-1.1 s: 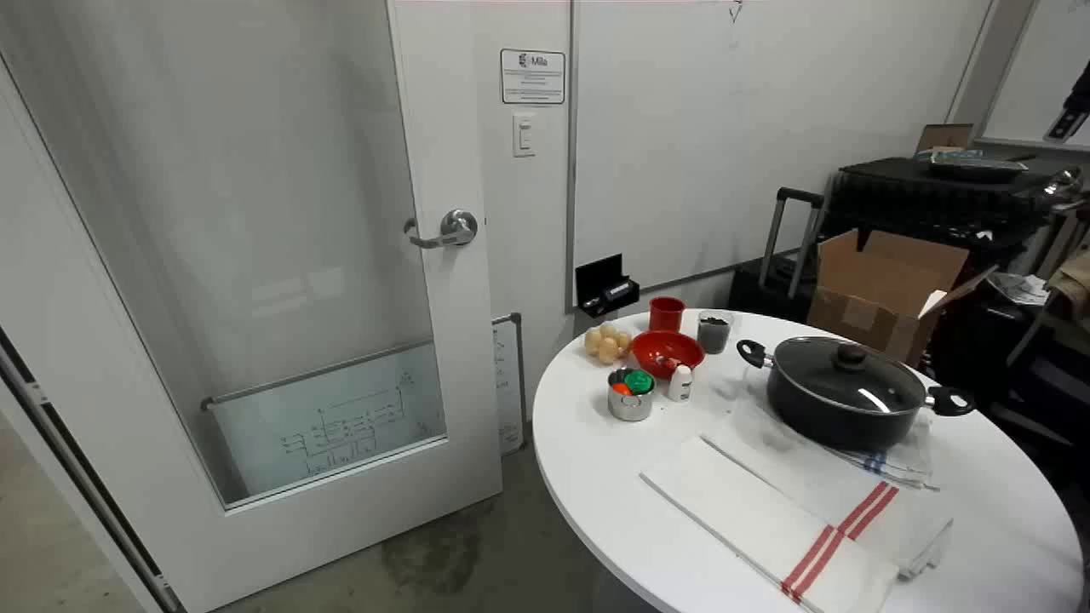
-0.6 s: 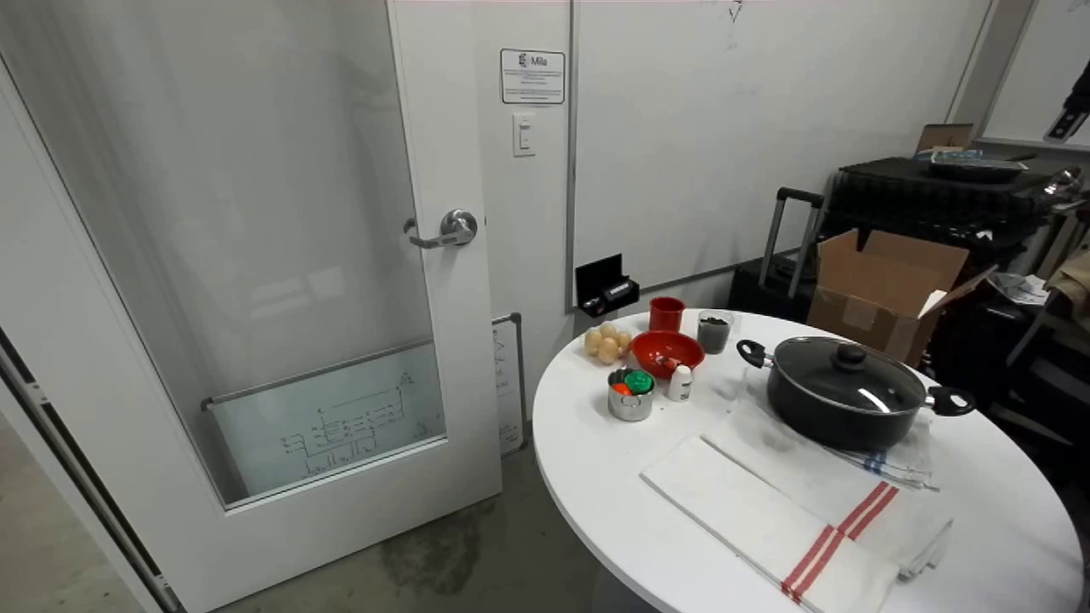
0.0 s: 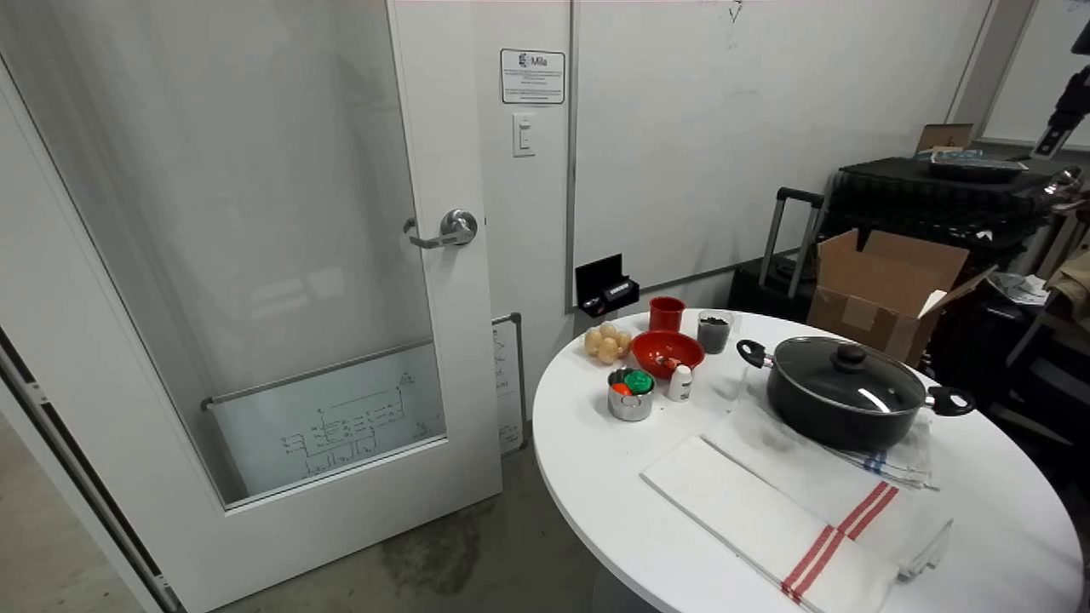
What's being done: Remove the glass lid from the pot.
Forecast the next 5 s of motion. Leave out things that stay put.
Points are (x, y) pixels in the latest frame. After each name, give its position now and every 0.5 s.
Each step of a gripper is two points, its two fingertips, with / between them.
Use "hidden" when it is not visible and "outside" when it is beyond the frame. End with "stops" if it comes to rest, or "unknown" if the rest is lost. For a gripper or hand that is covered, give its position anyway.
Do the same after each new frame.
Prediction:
glass lid with black knob: (848, 375) (848, 375) (848, 375) (848, 375) (848, 375) (848, 375) (848, 375) (848, 375) (848, 370) (848, 362) (838, 335)
gripper: (1047, 149)/(1038, 158) (994, 200)/(984, 211) (943, 244)/(932, 254) (903, 282)/(893, 293) (878, 315)/(868, 327) (869, 337)/(861, 351) (860, 345)/(854, 360) (856, 352)/(851, 363) (853, 352)/(850, 361) (851, 338)/(848, 346) (842, 309)/(841, 317)

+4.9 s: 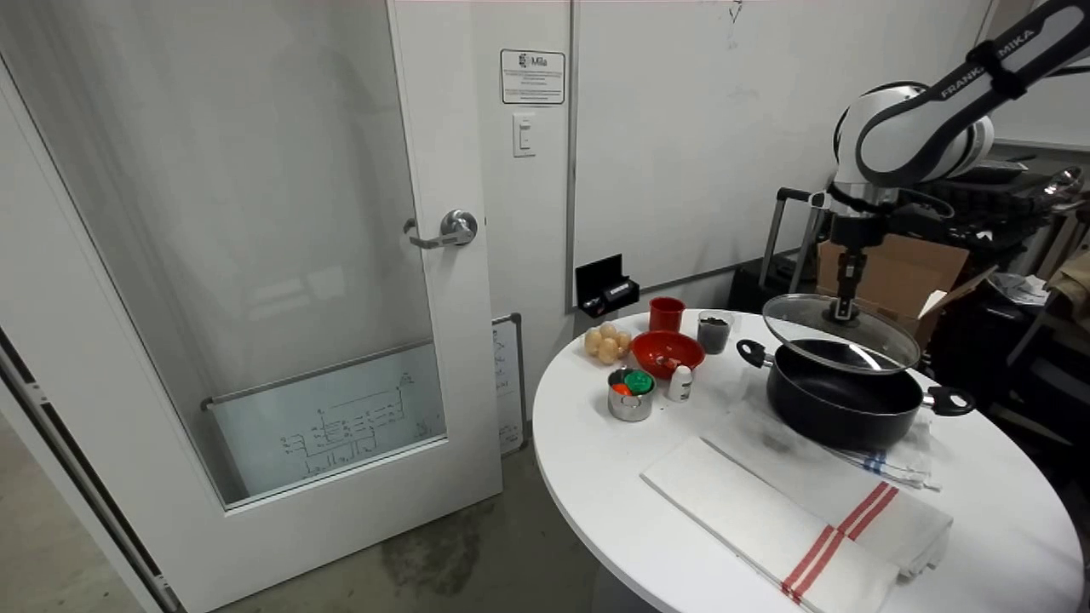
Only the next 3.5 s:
glass lid with black knob: (841, 334) (813, 344) (775, 371) (751, 410) (743, 435) (740, 452) (741, 459) (739, 464)
gripper: (845, 310)/(843, 318) (814, 317)/(816, 327) (772, 342)/(778, 353) (749, 384)/(753, 397) (738, 409)/(742, 422) (739, 426)/(742, 440) (738, 432)/(741, 446) (739, 434)/(743, 450)

